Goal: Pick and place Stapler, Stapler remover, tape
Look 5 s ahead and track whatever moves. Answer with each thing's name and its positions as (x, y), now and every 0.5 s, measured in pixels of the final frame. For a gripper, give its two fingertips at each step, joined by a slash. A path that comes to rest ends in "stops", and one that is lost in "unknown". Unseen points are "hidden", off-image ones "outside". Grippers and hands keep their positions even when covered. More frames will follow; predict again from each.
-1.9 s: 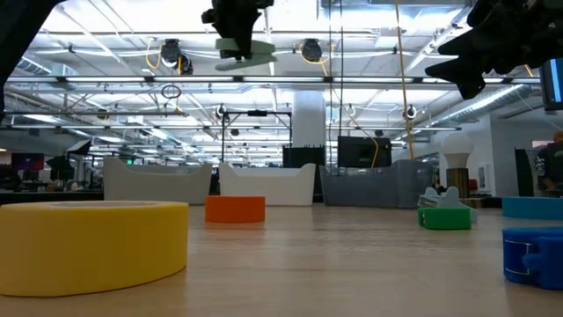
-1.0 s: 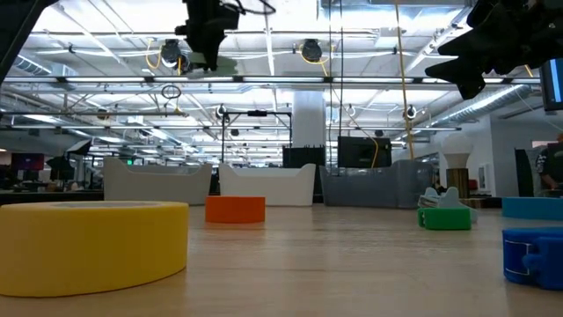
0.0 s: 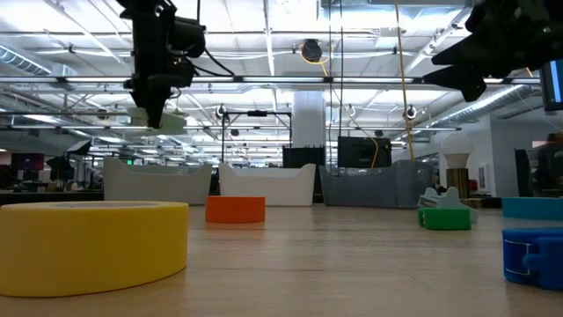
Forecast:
pale green stapler: (157, 122) (161, 129) (168, 148) (168, 164) (169, 165) (166, 167) (162, 170) (162, 171) (161, 174) (160, 176) (159, 180)
robot's left gripper: (154, 128)/(158, 129) (159, 133)/(162, 133) (164, 153)/(167, 153) (161, 170)/(163, 170) (163, 169)/(165, 170) (157, 173)/(159, 174) stops
robot's right gripper: (432, 66)/(424, 82) (435, 76)/(427, 91) (439, 87)/(432, 101) stops

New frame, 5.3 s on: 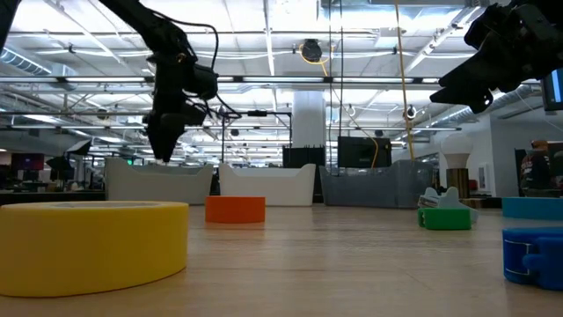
robot's left gripper: (159, 158)/(165, 160) (182, 141)/(187, 133) (214, 126)/(218, 112) (211, 107)/(226, 84) (140, 124)/(161, 103) (109, 166)/(123, 149) (105, 185)/(117, 171) (68, 249)/(72, 252) (80, 244)/(84, 246) (91, 242)/(95, 243) (91, 241)/(95, 242)

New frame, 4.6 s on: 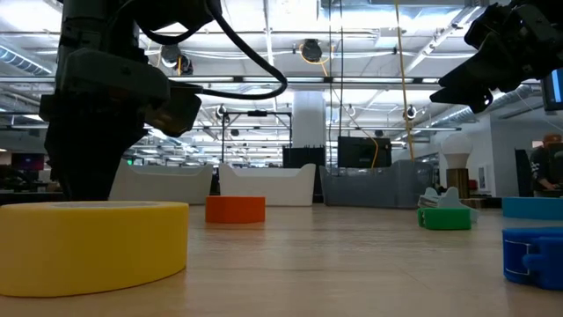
small green tape dispenser: hidden hidden (137, 187) (144, 164) (141, 155) (139, 146) (128, 150) (121, 159) (121, 164) (125, 166) (126, 167)
robot's left gripper: (90, 242)/(94, 243) (94, 235)/(99, 235) (122, 212)/(129, 210) (139, 143)/(147, 138) (154, 120)/(163, 118) (143, 134)/(150, 135) (123, 150)/(131, 152) (115, 159)/(123, 163) (113, 165)/(121, 169) (116, 171)/(124, 175) (116, 172)/(124, 175)

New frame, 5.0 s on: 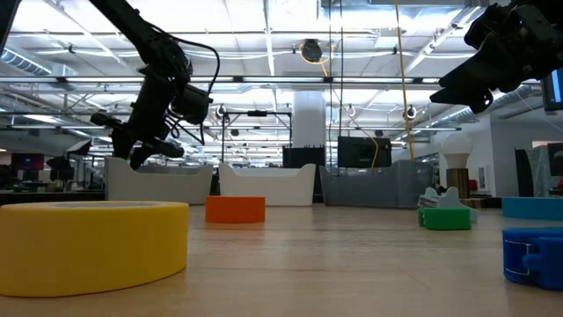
robot's left gripper: (116, 172)/(124, 175) (111, 170)/(118, 174) (106, 167)/(122, 176) (121, 156)/(137, 162) (195, 127)/(208, 121) (243, 81)/(251, 64) (240, 73)/(247, 54) (232, 87)/(238, 70) (187, 74)/(185, 51) (152, 76)/(144, 53) (146, 79)/(136, 56)
robot's right gripper: (439, 87)/(432, 102) (439, 87)/(432, 102) (439, 87)/(432, 102) (439, 87)/(432, 102) (439, 87)/(432, 101) (439, 87)/(432, 101) (430, 61)/(423, 81) (433, 23)/(413, 52) (454, 56)/(421, 82) (465, 127)/(429, 145) (474, 186)/(446, 194)

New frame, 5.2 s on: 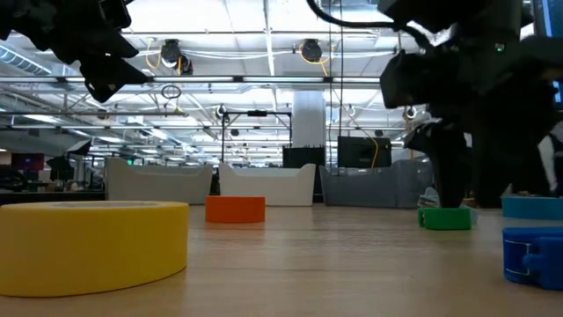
small green tape dispenser: (444, 218) (444, 218) (445, 218) (442, 213) (406, 171) (315, 86) (279, 50) (271, 37) (270, 35) stops
robot's left gripper: (147, 79)/(136, 56) (147, 78)/(137, 54) (147, 78)/(137, 54) (150, 80)/(142, 57) (157, 74)/(154, 49) (177, 44)/(171, 15) (218, 44)/(212, 17) (255, 56)/(256, 32) (261, 51)/(261, 19) (272, 44)/(273, 11) (273, 54)/(274, 21)
robot's right gripper: (478, 210)/(449, 213) (474, 222)/(446, 222) (464, 222)/(451, 222) (460, 221)/(454, 221) (419, 169)/(415, 172) (309, 81)/(309, 86) (275, 46)/(275, 51) (272, 38)/(272, 43) stops

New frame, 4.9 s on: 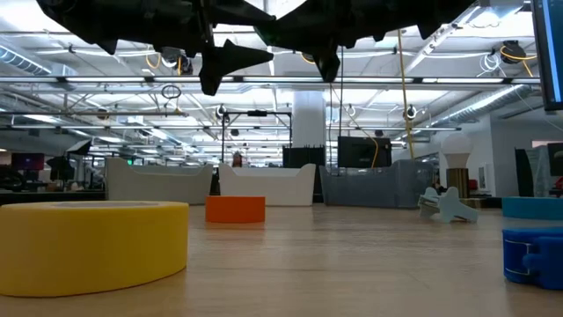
small green tape dispenser: (268, 33) (268, 34) (268, 36) (269, 38) (267, 43) (264, 51) (224, 87) (177, 125) (151, 145) (128, 151) hidden
robot's left gripper: (273, 54)/(274, 21) (274, 51)/(274, 17) (275, 40)/(274, 22) (274, 36)/(274, 25) (274, 38)/(274, 28) (273, 47)/(273, 37) (230, 85)/(231, 78) (185, 128)/(188, 125) (155, 145)/(159, 143) (133, 154)/(137, 154) (126, 169)/(131, 170)
robot's right gripper: (270, 34)/(270, 39) (270, 35)/(270, 41) (270, 35)/(270, 41) (270, 33)/(271, 43) (279, 50)/(280, 70) (319, 99)/(318, 120) (327, 92)/(326, 108) (373, 77)/(370, 91) (405, 66)/(399, 84) (423, 72)/(415, 90) (423, 69)/(415, 88)

